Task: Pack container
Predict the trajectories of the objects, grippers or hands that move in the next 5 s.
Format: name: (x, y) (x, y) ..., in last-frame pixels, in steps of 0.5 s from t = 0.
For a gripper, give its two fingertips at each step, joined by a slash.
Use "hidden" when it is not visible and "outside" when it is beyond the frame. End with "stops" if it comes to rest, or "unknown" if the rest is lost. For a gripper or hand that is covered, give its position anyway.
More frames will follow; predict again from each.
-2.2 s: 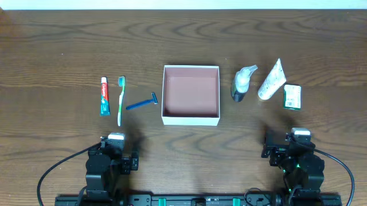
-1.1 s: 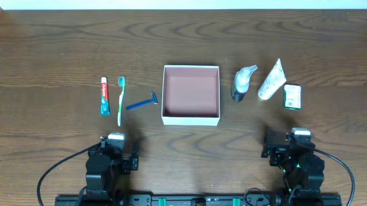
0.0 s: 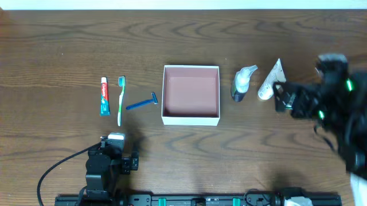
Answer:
clear pump soap bottle: (241, 84) (241, 84) (241, 84) (241, 84) (241, 83) (242, 82) (243, 82) (244, 83) (247, 77) (223, 73) (192, 78)
right gripper: (276, 85)/(321, 86) (228, 70)/(270, 69) (229, 73)/(264, 74) (232, 73)/(258, 75) (235, 73)/(253, 75) (237, 73)/(251, 75) (236, 72)/(253, 75) (238, 74)/(252, 76) (242, 70)/(256, 72) (223, 72)/(236, 69) (190, 78)/(203, 72)

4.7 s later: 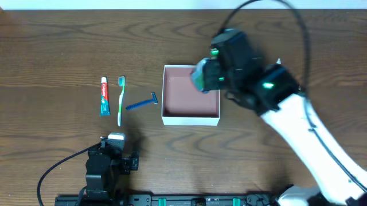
clear pump soap bottle: (206, 73) (182, 82) (180, 81) stops
white lotion tube: (272, 81) (272, 81) (272, 81) (272, 81) (272, 81) (271, 78) (259, 66) (219, 69) (202, 73) (198, 71) (195, 71)
right gripper: (209, 74)/(222, 68) (178, 80)/(190, 75) (210, 74)/(233, 71) (241, 69)/(275, 68) (269, 65)/(291, 69) (272, 68)/(280, 70) (265, 61)/(272, 64) (225, 64)/(231, 66) (204, 70)/(214, 67) (219, 70)/(242, 67) (275, 75)/(296, 83)

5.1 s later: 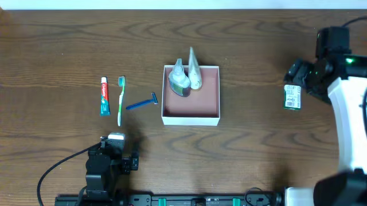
green and white soap packet: (292, 97) (292, 97) (292, 98) (289, 95) (249, 77) hidden (205, 108) stops
left gripper: (104, 143)/(136, 143) (104, 143)/(136, 143) (104, 143)/(136, 143) (104, 143)/(136, 143) (104, 143)/(136, 143) (104, 143)/(136, 143) (104, 143)/(136, 143) (104, 143)/(136, 143) (103, 142)/(137, 142) (98, 135)/(136, 134) (84, 98)/(123, 97)
right gripper: (288, 76)/(309, 88) (283, 92)/(303, 97) (284, 92)/(302, 97) (282, 90)/(298, 94) (242, 81)/(258, 76) (206, 97)/(221, 94) (198, 103)/(213, 101) (229, 90)/(252, 90) (286, 86)/(306, 99) (298, 85)/(317, 101) (298, 85)/(317, 101)

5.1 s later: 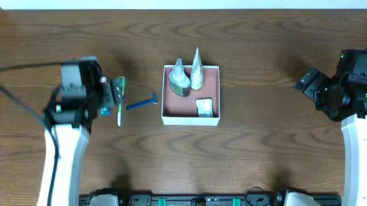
small toothpaste tube: (104, 97) (104, 97) (104, 97) (104, 97) (101, 97) hidden hidden hidden hidden hidden (185, 108)
left gripper: (81, 89)/(119, 88) (88, 90)/(116, 89) (94, 91)/(112, 91) (99, 92)/(109, 92) (98, 92)/(105, 92) (125, 95)/(131, 98) (160, 100)/(164, 106) (186, 103)/(189, 109) (183, 102)/(187, 112) (136, 96)/(150, 100) (101, 91)/(121, 91)

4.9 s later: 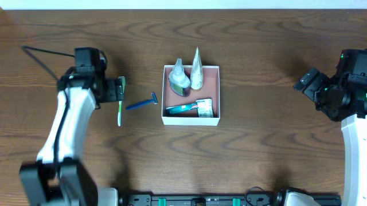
green and white toothbrush: (121, 100) (121, 100) (119, 101) (118, 104) hidden hidden hidden (192, 110) stops
left gripper: (99, 91)/(120, 91) (110, 92)/(125, 92) (115, 94)/(121, 94) (116, 96)/(119, 96) (146, 99)/(149, 100) (190, 110)/(191, 114) (194, 107)/(194, 112) (151, 107)/(161, 116) (124, 95)/(138, 101) (135, 98)/(143, 109) (137, 102)/(143, 111)

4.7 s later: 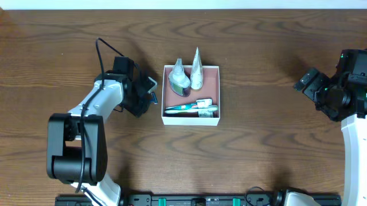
blue disposable razor: (143, 102) (144, 107) (144, 112) (142, 116) (135, 114) (136, 117) (138, 120) (139, 122) (139, 124) (138, 125) (135, 124)
left gripper: (136, 99)/(143, 110) (138, 104)/(142, 112) (138, 109)/(141, 115) (135, 112)/(139, 117) (126, 111)/(134, 108) (126, 114)/(135, 109) (128, 116)/(140, 110) (129, 119)/(140, 113) (131, 118)/(141, 113) (133, 122)/(141, 118) (132, 119)/(136, 118)

